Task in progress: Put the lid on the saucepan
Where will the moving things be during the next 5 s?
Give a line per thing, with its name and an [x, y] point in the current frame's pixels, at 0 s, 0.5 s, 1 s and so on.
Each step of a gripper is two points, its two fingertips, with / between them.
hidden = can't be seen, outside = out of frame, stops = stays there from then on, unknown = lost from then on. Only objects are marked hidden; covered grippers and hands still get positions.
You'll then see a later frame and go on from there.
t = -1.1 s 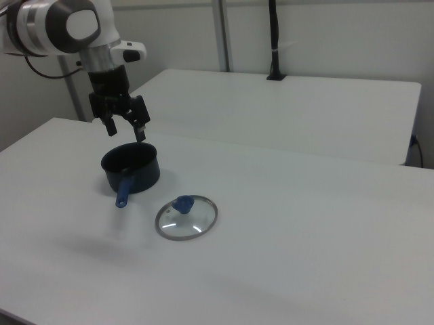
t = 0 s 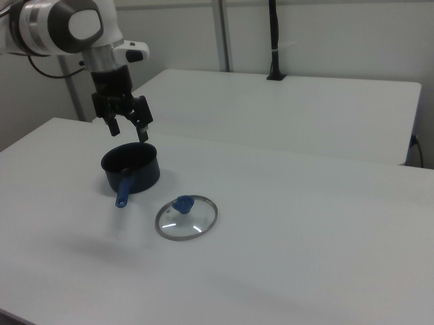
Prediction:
glass lid with blue knob: [186, 217] [186, 217] [186, 217] [186, 217] [186, 217] [186, 203] [186, 184] [167, 161] [136, 136] [128, 139] [126, 148]
gripper: [144, 141]/[119, 135] [155, 142]/[128, 136] [183, 154]/[154, 150] [194, 181]/[168, 175] [195, 205]/[171, 199] [192, 209]/[176, 205] [194, 194]/[179, 189] [170, 146]/[157, 140] [134, 129]/[122, 122] [129, 137]/[117, 130] [127, 145]/[116, 139]

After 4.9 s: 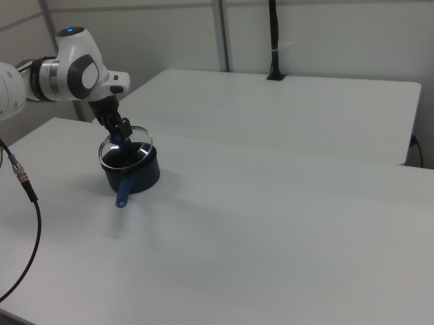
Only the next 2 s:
gripper: [128, 144]/[117, 138] [127, 147]/[115, 140] [132, 140]/[114, 131] [142, 139]/[120, 133] [148, 139]/[123, 132]

